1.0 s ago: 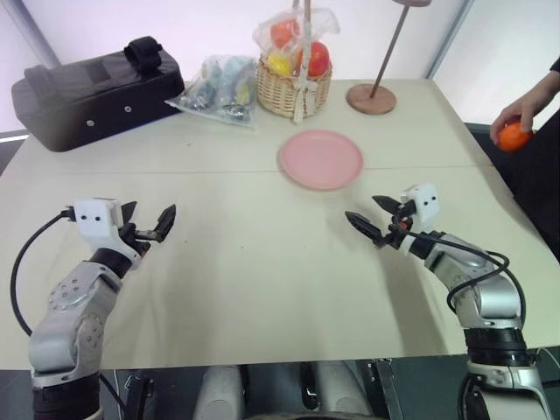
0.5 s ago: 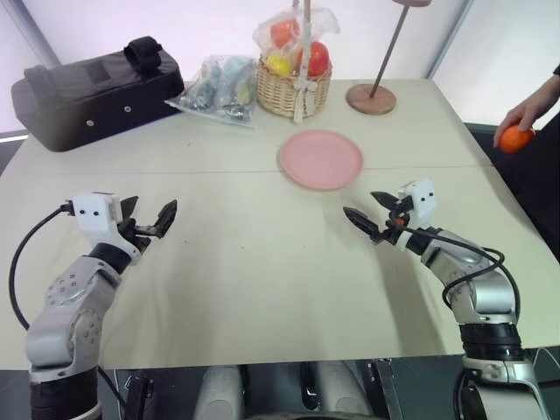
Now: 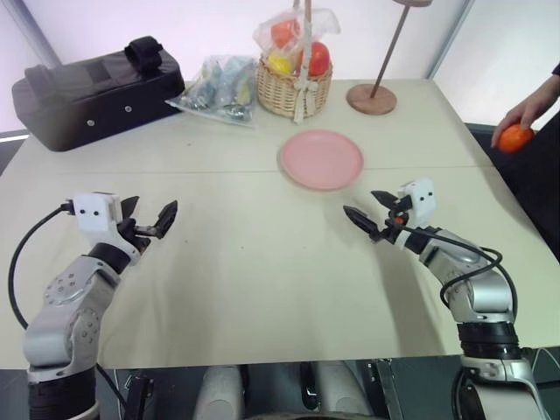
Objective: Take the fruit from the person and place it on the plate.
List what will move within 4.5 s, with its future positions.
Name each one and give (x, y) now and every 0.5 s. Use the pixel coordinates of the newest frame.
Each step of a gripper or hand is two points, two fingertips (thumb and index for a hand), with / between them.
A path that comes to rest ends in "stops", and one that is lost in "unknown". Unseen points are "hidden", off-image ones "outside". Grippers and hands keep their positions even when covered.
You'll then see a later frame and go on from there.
orange fruit: (514, 136) (500, 125) (444, 117) (389, 110) (354, 105) (360, 110) (356, 121) (323, 145) (316, 159) (318, 171)
left gripper: (139, 196)/(177, 200) (138, 196)/(176, 200) (167, 193)/(198, 208) (196, 191)/(220, 215) (214, 187)/(235, 217) (212, 188)/(233, 217) (209, 191)/(232, 219) (202, 192)/(226, 220) (198, 189)/(226, 212) (198, 187)/(226, 212)
right gripper: (343, 206)/(371, 192) (341, 206)/(369, 192) (342, 203)/(370, 189) (342, 201)/(370, 187) (355, 154)/(389, 145) (348, 118)/(381, 113) (329, 122)/(363, 117) (302, 149)/(330, 138) (298, 158)/(323, 146) (302, 145)/(329, 137)
person's hand: (523, 128)/(493, 146) (510, 113)/(477, 128) (453, 100)/(417, 120) (395, 87)/(358, 112) (359, 81)/(321, 107) (365, 86)/(323, 113) (383, 98)/(346, 123) (457, 127)/(454, 134) (509, 144)/(507, 146) (507, 144)/(505, 146)

